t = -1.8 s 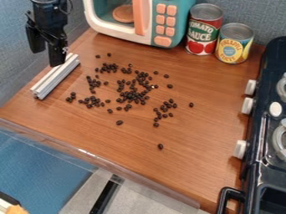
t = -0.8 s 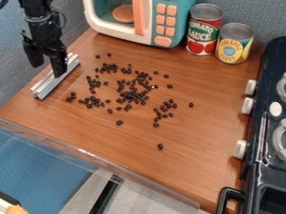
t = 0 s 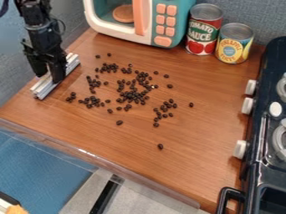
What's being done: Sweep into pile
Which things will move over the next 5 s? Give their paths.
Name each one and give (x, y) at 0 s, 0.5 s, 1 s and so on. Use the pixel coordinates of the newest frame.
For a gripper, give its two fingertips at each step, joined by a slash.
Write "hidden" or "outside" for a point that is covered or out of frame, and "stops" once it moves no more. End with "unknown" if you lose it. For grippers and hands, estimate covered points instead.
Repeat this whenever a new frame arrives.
silver metal bar: (55, 76) (52, 75) (54, 76) (61, 80) (70, 83) (88, 87) (106, 93) (125, 102) (140, 108) (143, 113) (121, 98)
dark coffee beans: (128, 91) (128, 91) (128, 91) (128, 91) (128, 91) (129, 92) (133, 94) (140, 98) (147, 101) (151, 104) (153, 105)
black robot gripper: (41, 75)/(58, 82) (42, 75)/(55, 82) (45, 77)/(58, 84) (51, 80)/(65, 87) (61, 84)/(74, 90) (77, 88)/(91, 96) (97, 95)/(110, 102) (115, 104)/(129, 111) (130, 111)/(144, 118) (132, 116)/(147, 123) (113, 101)/(128, 108)

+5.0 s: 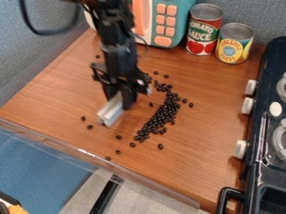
silver metal bar: (121, 98) (104, 85) (88, 71) (77, 61) (84, 64) (91, 67) (100, 72) (113, 78) (125, 87) (133, 95) (140, 101)
dark coffee beans: (153, 105) (153, 105) (153, 105) (153, 105) (153, 105) (153, 105) (154, 106) (156, 107) (159, 108) (161, 110) (162, 111)
black robot gripper: (113, 101)/(128, 108) (97, 87)/(111, 93) (80, 73)/(94, 77) (68, 63)/(82, 66) (75, 66)/(88, 71) (82, 68)/(94, 76) (91, 73)/(102, 81) (104, 79)/(115, 88) (115, 88)/(125, 97) (123, 96)/(133, 106) (130, 102)/(140, 112)

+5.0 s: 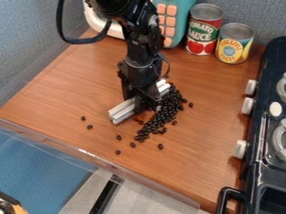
silver metal bar: (140, 101) (123, 78) (106, 63) (99, 62) (103, 63) (114, 70) (125, 76) (135, 86) (141, 88) (120, 89) (87, 96)
black robot gripper: (130, 102)/(140, 112) (112, 79)/(124, 88) (96, 65)/(108, 72) (90, 63)/(102, 70) (94, 64)/(105, 71) (105, 70)/(115, 79) (116, 76)/(125, 86) (125, 86)/(135, 96) (131, 88)/(141, 99) (111, 90)/(122, 100) (77, 99)/(90, 106)

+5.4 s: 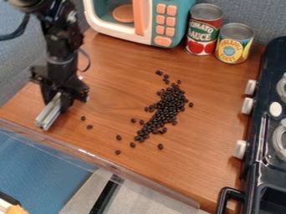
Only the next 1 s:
black robot gripper: (50, 105)/(64, 111) (52, 109)/(67, 113) (54, 113)/(70, 115)

